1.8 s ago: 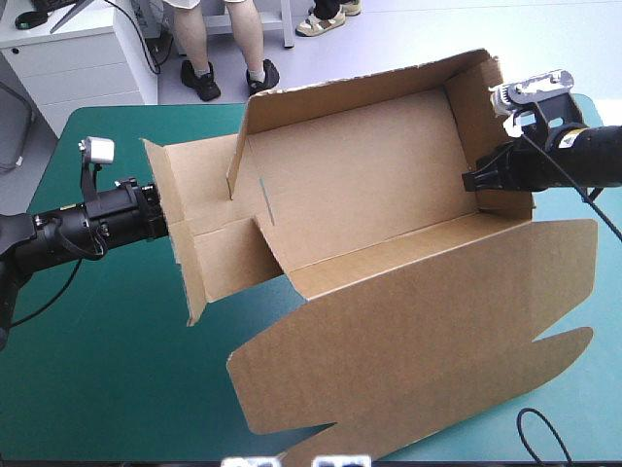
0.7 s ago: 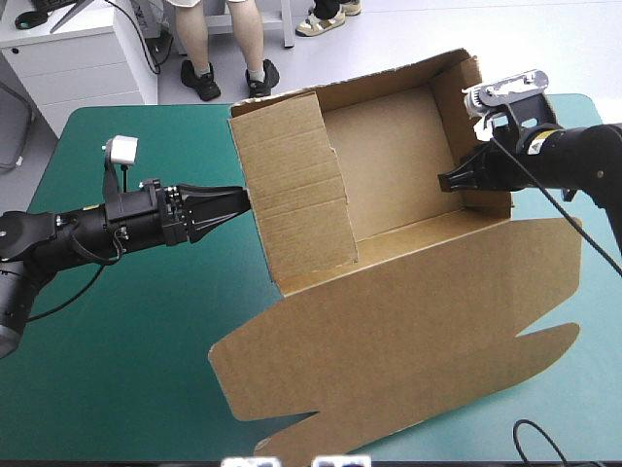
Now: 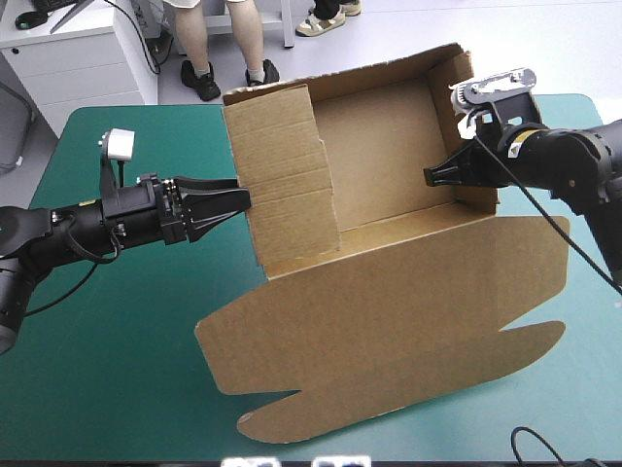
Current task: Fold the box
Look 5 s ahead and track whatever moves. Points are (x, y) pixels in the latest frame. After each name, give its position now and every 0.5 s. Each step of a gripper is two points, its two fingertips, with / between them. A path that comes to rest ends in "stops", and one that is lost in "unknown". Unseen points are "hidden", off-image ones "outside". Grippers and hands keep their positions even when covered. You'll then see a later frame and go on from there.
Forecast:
brown cardboard box: (373, 245) (360, 237) (353, 236) (348, 238) (350, 246) (352, 271) (353, 309) (353, 318) (354, 327) stops
left gripper: (251, 201)/(250, 195) (250, 190)/(248, 184) (254, 181)/(248, 177) (258, 173)/(248, 172) (254, 176)/(245, 174) (256, 191)/(247, 191) (264, 219)/(255, 220) (267, 231)/(257, 231) (271, 243)/(259, 243) (273, 239)/(247, 235) (254, 218)/(221, 209)
right gripper: (446, 160)/(454, 158) (436, 155)/(443, 153) (430, 153)/(438, 151) (426, 153)/(433, 151) (425, 161)/(433, 159) (420, 181)/(428, 180) (411, 211)/(420, 210) (409, 223)/(419, 222) (407, 235)/(419, 233) (399, 236)/(431, 230) (402, 228)/(438, 222)

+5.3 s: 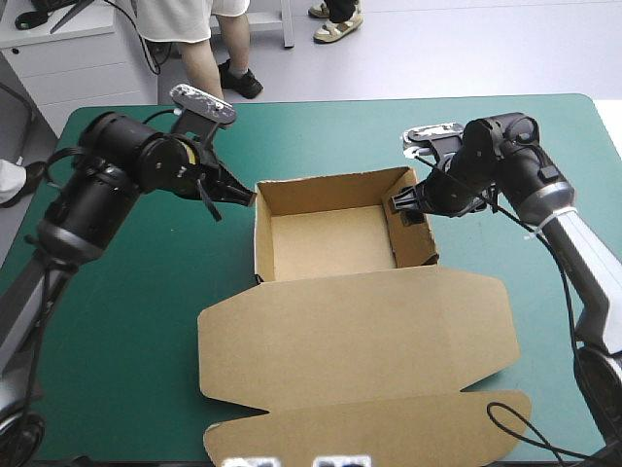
brown cardboard box: (354, 329) (354, 329) (354, 329) (354, 329) (354, 329) (370, 321) (443, 279) (521, 253) (536, 257) stops
left gripper: (238, 201)/(202, 189) (186, 249)/(148, 230) (157, 327)/(121, 305) (146, 385)/(111, 360) (159, 398)/(124, 374) (159, 398)/(124, 374) (158, 397)/(123, 372) stops
right gripper: (405, 222)/(441, 216) (406, 222)/(442, 216) (406, 222)/(442, 216) (405, 224)/(440, 218) (403, 229)/(430, 225) (421, 222)/(431, 220) (511, 190)/(519, 190) (609, 189)/(610, 191) (619, 189)/(620, 193) (620, 172)/(620, 180) (590, 158)/(618, 163)

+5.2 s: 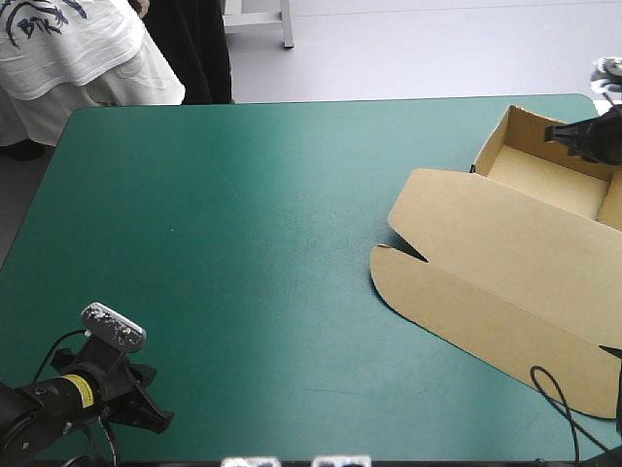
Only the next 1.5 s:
right gripper: (573, 153)/(615, 157) (496, 211)/(539, 207) (514, 323)/(564, 316) (518, 356)/(568, 346)

